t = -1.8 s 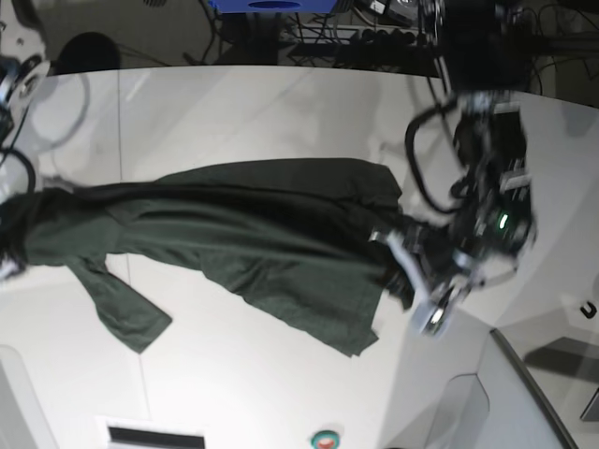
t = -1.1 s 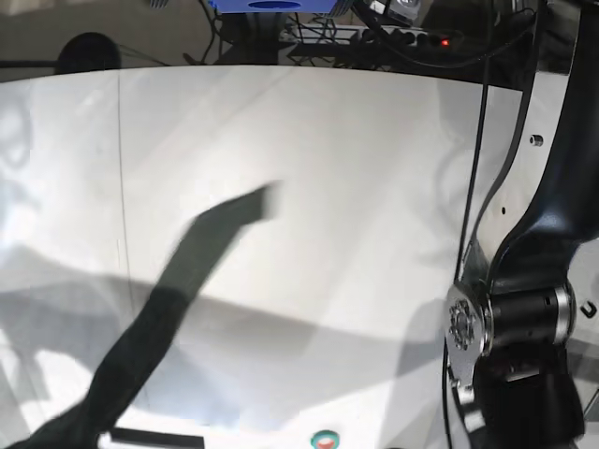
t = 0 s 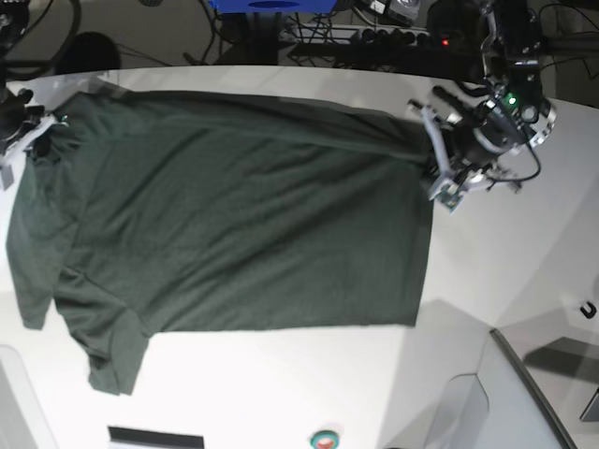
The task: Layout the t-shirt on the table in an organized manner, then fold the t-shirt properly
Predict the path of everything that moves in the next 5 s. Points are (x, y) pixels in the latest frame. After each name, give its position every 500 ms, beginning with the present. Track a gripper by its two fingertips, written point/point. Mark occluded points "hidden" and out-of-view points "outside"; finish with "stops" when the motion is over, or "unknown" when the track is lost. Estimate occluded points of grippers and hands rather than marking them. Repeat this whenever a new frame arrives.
dark green t-shirt: (212, 218) (211, 209) (213, 206) (215, 204) (215, 205) (216, 208) (217, 212) (217, 214) stops
robot's left gripper: (435, 173)/(434, 172) (439, 139)/(438, 138) (453, 118)/(437, 105) (509, 160)/(477, 138) (407, 220)/(407, 220) (396, 244)/(396, 244) (416, 292)/(416, 292) (424, 220)/(424, 220) (418, 189)/(418, 189) (417, 213)/(417, 213) (450, 126)/(450, 126)
robot's right gripper: (49, 160)/(48, 160) (39, 130)/(37, 130) (43, 122)/(21, 115) outside (37, 175)/(36, 175) (35, 172)/(35, 171) (38, 163)/(38, 163) (99, 157)/(98, 157) (105, 164)/(104, 164) (211, 201)/(211, 201) (197, 205)/(197, 205)

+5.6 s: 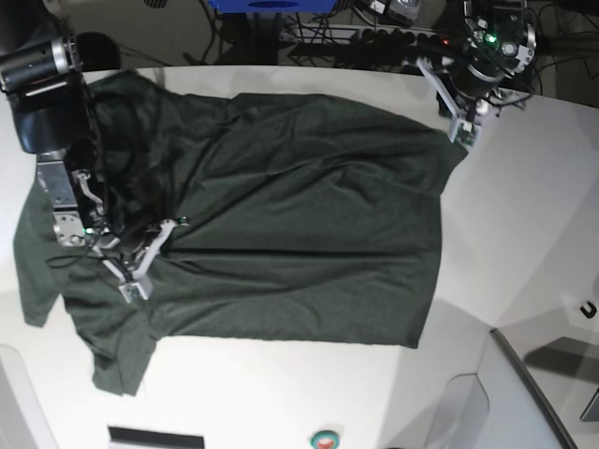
robot's left gripper: (443, 111)/(443, 111) (464, 218)/(464, 218) (396, 243)/(396, 243) (392, 280)/(392, 280) (496, 197)/(477, 200) (488, 164)/(457, 172) (474, 181)/(441, 190) (442, 193)/(424, 198) (436, 181)/(435, 181) (465, 146)/(464, 146) (461, 136)/(460, 136)
robot's right gripper: (170, 249)/(169, 249) (229, 184)/(229, 184) (238, 128)/(237, 129) (224, 108)/(223, 108) (223, 111)/(223, 111) (223, 110)/(223, 111) (223, 110)/(223, 110) (223, 110)/(223, 110) (180, 133)/(179, 133) (65, 160)/(64, 160) (127, 153)/(119, 155)

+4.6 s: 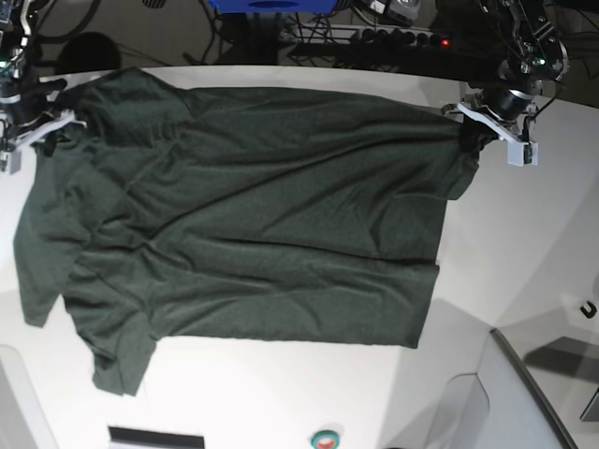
dark green t-shirt: (225, 217) (226, 217) (239, 206) (239, 206) (239, 206) (239, 206) (239, 206) (239, 206) (239, 206) (240, 205) (244, 205)
robot's left gripper: (466, 147)/(465, 148) (461, 134)/(460, 134) (484, 106)/(483, 106) stops
robot's right gripper: (57, 159)/(56, 158) (149, 161)/(141, 163) (134, 196)/(126, 197) (71, 178)/(50, 172) (57, 187)/(39, 180) (49, 187)/(45, 186) (41, 231)/(28, 223) (36, 234)/(24, 224) (29, 234)/(28, 233) (57, 275)/(56, 275) (197, 298)/(196, 298)

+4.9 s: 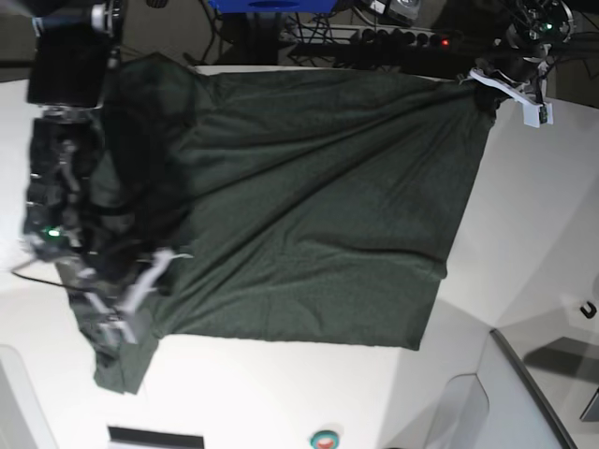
dark green t-shirt: (243, 205) (244, 205) (244, 205) (244, 205) (244, 205) (242, 203) (242, 198) (243, 203) (243, 228) (233, 292) (211, 358)
robot's left gripper: (482, 108)/(480, 108) (481, 108)/(480, 108) (484, 106)/(483, 107) (484, 106)/(482, 107) (483, 107)/(482, 107) (489, 109)/(488, 109) (494, 112)/(493, 112) (493, 110)/(491, 110) (466, 143)/(464, 143) (418, 324)/(416, 323) (452, 413)/(451, 413)
robot's right gripper: (171, 296)/(170, 296) (231, 289)/(214, 295) (42, 166)/(22, 150) (61, 132)/(43, 117) (75, 129)/(56, 116) (46, 127)/(44, 127) (39, 129)/(37, 128) (44, 140)/(43, 139) (31, 197)/(29, 196) (25, 364)/(23, 362) outside

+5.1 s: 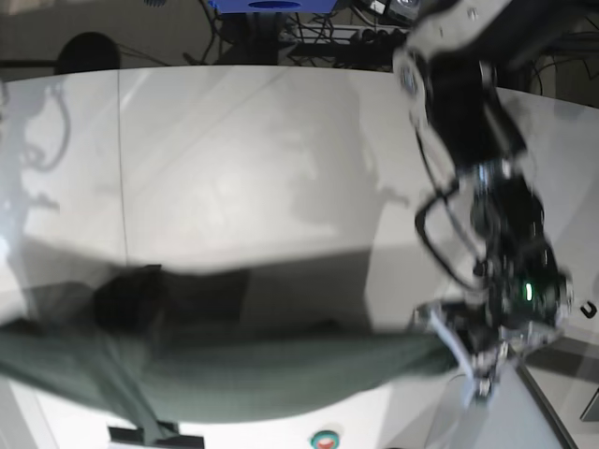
dark green t-shirt: (206, 369) (220, 243) (225, 230) (229, 209) (230, 201) (231, 199) (231, 199) (229, 202) (224, 208) (220, 213) (219, 216)
robot's left gripper: (456, 357)/(455, 357) (447, 169)/(446, 168) (467, 132)/(465, 132) (454, 92)/(453, 92) (447, 91)/(446, 90) (480, 97)/(452, 90) (475, 140)/(472, 139) (424, 170)/(424, 170) (419, 191)/(419, 191) (412, 219)/(412, 219) (437, 225)/(437, 225)
robot's right gripper: outside (32, 196)/(30, 195) (15, 171)/(13, 170) (23, 148)/(21, 147) (25, 150)/(5, 144) (26, 150)/(4, 143) (11, 170)/outside (36, 180)/(35, 180) (28, 198)/(28, 198) (38, 225)/(38, 225) (24, 240)/(24, 240)

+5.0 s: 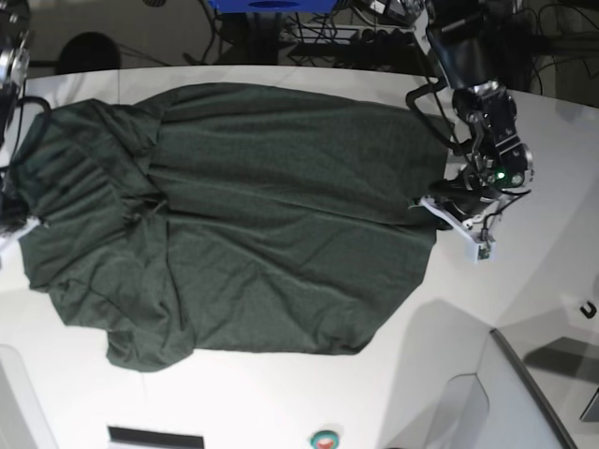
robot's left gripper: (437, 225)/(437, 225) (445, 166)/(445, 166) (446, 149)/(446, 149) (449, 134)/(449, 134) (461, 140)/(461, 140) (499, 119)/(499, 119) (492, 110)/(492, 110) (491, 109)/(491, 109) (491, 109)/(491, 109) (489, 104)/(489, 104) (480, 102)/(480, 102)
robot's right gripper: (24, 240)/(24, 240) (30, 186)/(29, 185) (45, 160)/(42, 159) (42, 150)/(40, 150) (67, 187)/(52, 187) (133, 222)/(111, 228) (160, 260)/(125, 265) (142, 250)/(141, 251) (158, 274)/(156, 274) (191, 278)/(187, 279) (46, 226)/(23, 217)

